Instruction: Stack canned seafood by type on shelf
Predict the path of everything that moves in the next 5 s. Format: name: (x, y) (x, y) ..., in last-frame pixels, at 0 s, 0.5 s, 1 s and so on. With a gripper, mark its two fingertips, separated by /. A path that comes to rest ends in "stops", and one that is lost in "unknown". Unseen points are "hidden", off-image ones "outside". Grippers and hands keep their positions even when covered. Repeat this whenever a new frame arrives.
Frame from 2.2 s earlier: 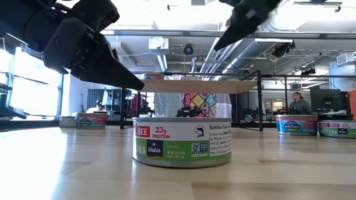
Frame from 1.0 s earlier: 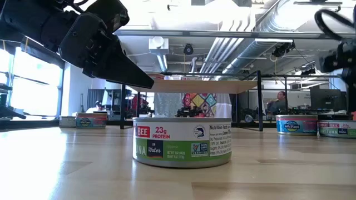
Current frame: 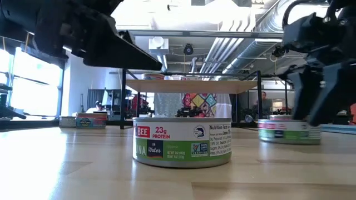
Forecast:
green Bumble Bee tuna can: (289, 132) (266, 131) (242, 130) (224, 129) (226, 129) (228, 128) (231, 127) (235, 119) (221, 101) (207, 82) (193, 64)
robot's left gripper: (162, 68)/(157, 67) (207, 78)/(203, 89) (217, 97)/(214, 108) (209, 114)/(202, 127) (208, 115)/(202, 128) (211, 124)/(211, 124) (228, 113)/(228, 113) (235, 98)/(235, 99) (220, 81)/(220, 81) (164, 88)/(164, 88) (157, 91)/(157, 91)
robot's right gripper: (315, 135)/(300, 131) (254, 137)/(253, 136) (226, 105)/(226, 105) (210, 87)/(210, 87) (228, 79)/(226, 79) (265, 91)/(247, 84) (267, 111)/(245, 95) (257, 136)/(239, 112) (239, 118)/(233, 108) (194, 62)/(194, 54) (194, 67)/(192, 61)

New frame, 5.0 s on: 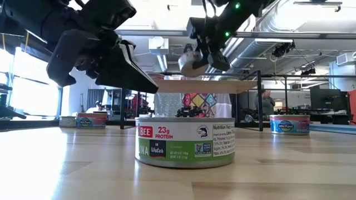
green Bumble Bee tuna can: (193, 64) (194, 72) (192, 76) stops
robot's left gripper: (157, 91)/(157, 91) (158, 89)/(158, 90) (158, 90)/(158, 90) (156, 88)/(156, 88) (125, 91)/(125, 91) (100, 90)/(100, 90) (94, 94)/(96, 96) (89, 108)/(92, 112) (89, 114)/(92, 116) (92, 120)/(94, 123) (90, 121)/(90, 121)
robot's right gripper: (194, 67)/(192, 61) (194, 77)/(192, 69) (189, 71)/(188, 62) (172, 54)/(173, 55) (179, 42)/(179, 46) (198, 48)/(198, 51) (200, 53)/(199, 55) stops

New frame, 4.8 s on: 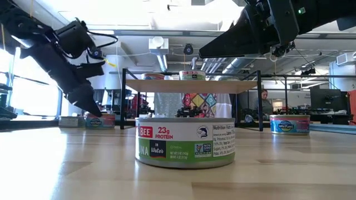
blue and pink Wild Planet can: (100, 121) (90, 118) (93, 113) (104, 113) (108, 113) (117, 102) (137, 73) (150, 32) (153, 9) (154, 8) (153, 31)
robot's left gripper: (93, 121)/(93, 122) (81, 120)/(81, 120) (89, 98)/(89, 98) (111, 75)/(110, 76) (104, 96)/(104, 101) (111, 111)/(108, 111) (123, 94)/(124, 85) (144, 32)/(143, 12) (146, 14)/outside (146, 15)/outside (142, 27)/(133, 4)
robot's right gripper: (200, 54)/(200, 56) (202, 52)/(200, 55) (202, 52)/(199, 55) (202, 52)/(199, 55) (203, 50)/(199, 55) (204, 44)/(198, 50) (198, 67)/(189, 60) (173, 31)/(171, 4) (158, 20)/outside (154, 21)/(152, 0) (158, 35)/(157, 21)

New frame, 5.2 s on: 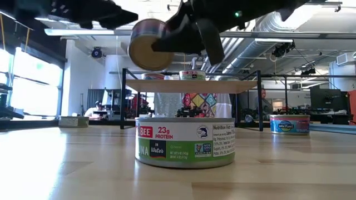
blue and pink Wild Planet can: (151, 45) (146, 50) (146, 49) (134, 69) (141, 63) (146, 61) (146, 68) (147, 73) stops
robot's left gripper: (138, 17)/(122, 11) (146, 34)/(137, 44) (151, 39)/(145, 45) (137, 58)/(132, 63) (150, 29)/(151, 36) (146, 60)/(146, 65) (149, 67)/(147, 74) (148, 68)/(146, 78) (148, 56)/(148, 66) (151, 31)/(153, 36) (132, 29)/(126, 25)
robot's right gripper: (153, 45)/(153, 36) (148, 47)/(149, 43) (148, 46)/(149, 42) (164, 47)/(165, 46) (205, 75)/(205, 73) (210, 73)/(212, 73) (210, 73)/(212, 73) (210, 73)/(212, 73) (210, 73)/(212, 73) (210, 73)/(212, 73) (207, 68)/(210, 69)

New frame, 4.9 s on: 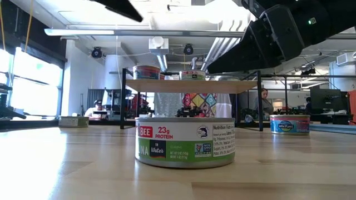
green Bumble Bee tuna can: (185, 142) (185, 142) (188, 141) (190, 141) (176, 137) (164, 135) (160, 132) (156, 130) (148, 120) (144, 117) (140, 124)
robot's left gripper: (143, 21)/(139, 18) (98, 45)/(91, 37) (139, 91)/(130, 92) (167, 89)/(155, 85) (177, 84)/(165, 76) (158, 100)/(146, 103) (162, 113)/(156, 112) (156, 124)/(144, 115) (149, 96)/(131, 95) (144, 93)/(124, 97) (135, 105)/(116, 110)
robot's right gripper: (208, 70)/(211, 70) (206, 60)/(201, 67) (300, 52)/(220, 60) (204, 114)/(198, 101) (234, 119)/(211, 108) (203, 97)/(195, 88) (185, 132)/(170, 110) (161, 119)/(159, 114) (157, 121)/(156, 117) (155, 121)/(155, 120) (155, 121)/(155, 121)

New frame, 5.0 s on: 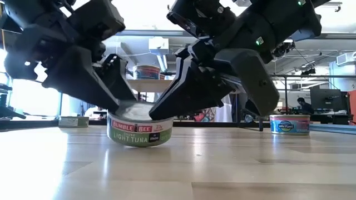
green Bumble Bee tuna can: (140, 124) (144, 133) (144, 133) (143, 133) (139, 128) (135, 116) (139, 110) (190, 67) stops
robot's left gripper: (135, 105)/(116, 110) (134, 108)/(116, 113) (149, 102)/(140, 97) (149, 122)/(148, 121) (140, 132)/(140, 132) (140, 134)/(140, 134) (142, 132)/(142, 132) (129, 99)/(129, 99) (131, 103)/(131, 103) (131, 114)/(131, 114) (132, 112)/(132, 112)
robot's right gripper: (155, 121)/(155, 121) (179, 108)/(164, 93) (182, 133)/(165, 107) (182, 132)/(165, 107) (173, 122)/(161, 98) (162, 118)/(152, 94) (145, 105)/(145, 99) (197, 58)/(194, 54) (190, 34)/(191, 30) (192, 67)/(192, 63) (192, 70)/(193, 62)

